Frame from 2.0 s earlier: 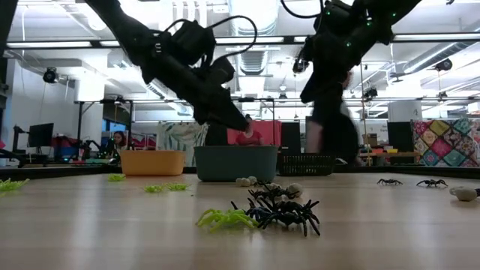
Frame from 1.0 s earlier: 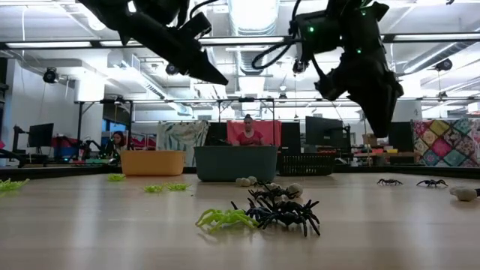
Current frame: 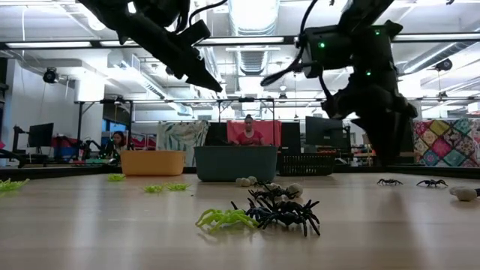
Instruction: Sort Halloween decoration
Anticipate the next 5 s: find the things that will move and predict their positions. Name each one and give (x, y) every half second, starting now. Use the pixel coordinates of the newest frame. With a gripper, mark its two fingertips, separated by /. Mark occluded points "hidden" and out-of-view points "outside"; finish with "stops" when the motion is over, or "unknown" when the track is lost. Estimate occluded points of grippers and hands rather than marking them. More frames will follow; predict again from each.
black toy spider: (389, 182) (389, 182) (387, 182) (367, 161) (314, 107) (246, 70) (198, 90) (175, 119) (170, 128) stops
robot's left gripper: (220, 89)/(221, 90) (220, 90)/(221, 91) (220, 90)/(221, 91) (218, 83)/(219, 83) (199, 48)/(200, 46) (175, 31)/(176, 27) (162, 22)/(164, 19) (158, 26)/(160, 23) (161, 32)/(163, 29) (166, 37)/(169, 34) (165, 39)/(168, 36)
robot's right gripper: (386, 164)/(392, 163) (390, 184)/(396, 181) (385, 182)/(386, 181) (376, 169)/(376, 169) (314, 101)/(314, 101) (247, 56)/(247, 56) (198, 83)/(198, 83) (178, 118)/(178, 118) (175, 120)/(176, 121) (177, 123)/(178, 123) (173, 119)/(178, 123)

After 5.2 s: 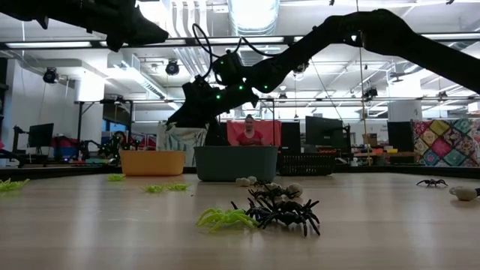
black toy spider: (167, 125) (177, 138) (175, 132) (173, 113) (173, 111) (173, 113) (173, 113) (171, 117) (157, 134) hidden hidden
robot's left gripper: (165, 40)/(168, 36) (165, 40)/(168, 36) (164, 48)/(168, 46) (161, 91)/(163, 92) (161, 89)/(163, 91) (166, 102)/(167, 104) (175, 120)/(176, 122) (176, 119)/(176, 119) (156, 133)/(156, 133) (151, 148)/(153, 149) (158, 138)/(161, 140)
robot's right gripper: (173, 118)/(178, 122) (184, 137)/(191, 139) (178, 127)/(184, 130) (178, 103)/(181, 108) (179, 110)/(184, 113) (178, 107)/(181, 109) (178, 106)/(181, 109) (178, 106)/(181, 109) (183, 102)/(188, 108) (192, 102)/(196, 109) (227, 100)/(228, 106)

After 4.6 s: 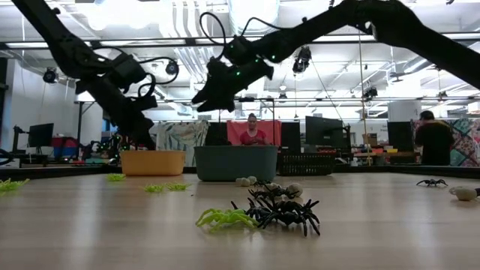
green toy spider: (115, 177) (115, 177) (115, 177) (115, 177) (115, 177) (115, 177) (115, 177) (115, 177) (117, 174) (130, 162) (169, 122)
robot's left gripper: (151, 147)/(153, 149) (163, 136)/(166, 137) (173, 123)/(178, 118) (152, 118)/(158, 113) (126, 128)/(128, 121) (111, 143)/(116, 139) (117, 161)/(123, 160) (111, 174)/(116, 175) (115, 175)/(116, 175) (125, 159)/(125, 159) (157, 119)/(157, 119)
robot's right gripper: (196, 100)/(200, 107) (234, 104)/(234, 109) (236, 104)/(238, 108) (231, 107)/(233, 113) (255, 101)/(256, 111) (305, 82)/(301, 98) (303, 78)/(299, 93) (295, 76)/(291, 91) (292, 75)/(288, 90) (292, 75)/(288, 90) (289, 92)/(283, 104)

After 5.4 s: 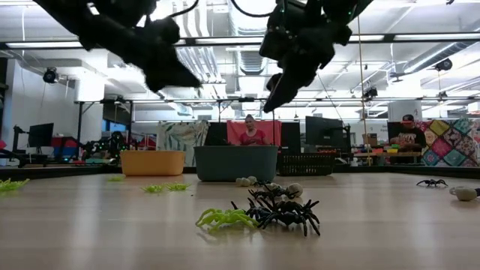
black toy spider: (432, 183) (432, 183) (432, 183) (432, 183) (432, 183) (432, 183) (432, 183) (432, 183) (427, 181) (412, 173) (355, 127)
green toy spider: (199, 90) (223, 124) (233, 128) (233, 127) hidden hidden hidden hidden hidden hidden hidden
robot's left gripper: (200, 85)/(200, 85) (222, 121)/(222, 121) (231, 125)/(231, 125) (229, 125)/(231, 124) (235, 114)/(238, 112) (239, 98)/(240, 95) (234, 67)/(235, 63) (233, 72)/(234, 68) (233, 72)/(234, 69) (233, 70)/(233, 66) (218, 14)/(218, 8)
robot's right gripper: (272, 101)/(266, 109) (263, 97)/(259, 105) (268, 105)/(266, 115) (262, 103)/(258, 108) (270, 112)/(272, 122) (355, 141)/(364, 151) (428, 150)/(435, 149) (429, 181)/(439, 178) (432, 185)/(435, 183) (414, 172)/(415, 171) (348, 116)/(349, 117)

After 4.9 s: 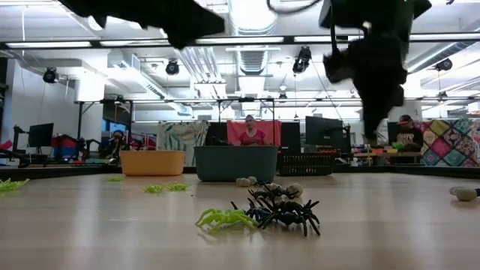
black toy spider: (371, 140) (300, 77) (256, 51) (208, 78) (174, 97) (167, 121) hidden hidden hidden hidden hidden
robot's left gripper: (224, 28)/(223, 22) (201, 5)/outside (196, 13)/(195, 6) (182, 9)/(181, 1) (178, 16)/(178, 8) (167, 11)/(166, 2) (161, 33)/(161, 26) (129, 98)/(134, 90) (54, 141)/(63, 134) (13, 165)/(19, 164) (11, 187)/(15, 189)
robot's right gripper: (367, 131)/(368, 132) (302, 77)/(302, 77) (253, 40)/(253, 40) (210, 77)/(210, 77) (174, 88)/(174, 89) (174, 121)/(174, 121) (174, 127)/(178, 129) (221, 105)/(223, 107) (230, 83)/(231, 85) (239, 92)/(240, 94) (237, 91)/(238, 93)

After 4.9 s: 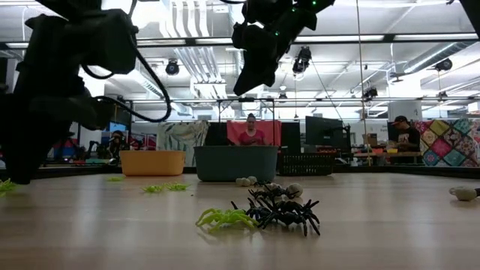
green toy spider: (13, 184) (10, 185) (47, 164) (62, 161) (57, 177) (54, 185) stops
green toy spider: (3, 186) (2, 187) (36, 165) (51, 161) (45, 176) (41, 184) (41, 184) (44, 183) (46, 179) (101, 131) (170, 73)
robot's left gripper: (13, 183)/(18, 185) (12, 190)/(16, 193) (55, 170)/(55, 170) (83, 140)/(83, 140) (55, 125)/(55, 125) (36, 149)/(33, 147) (41, 172)/(33, 174) (42, 187)/(33, 190) (39, 188)/(38, 188) (63, 147)/(63, 147) (170, 55)/(170, 55)
robot's right gripper: (237, 91)/(238, 93) (236, 90)/(237, 92) (254, 91)/(254, 93) (280, 84)/(280, 86) (300, 72)/(300, 76) (303, 72)/(302, 76) (303, 71)/(303, 74) (303, 71)/(303, 74) (302, 72)/(302, 76) (302, 72)/(302, 76) (294, 70)/(294, 73)

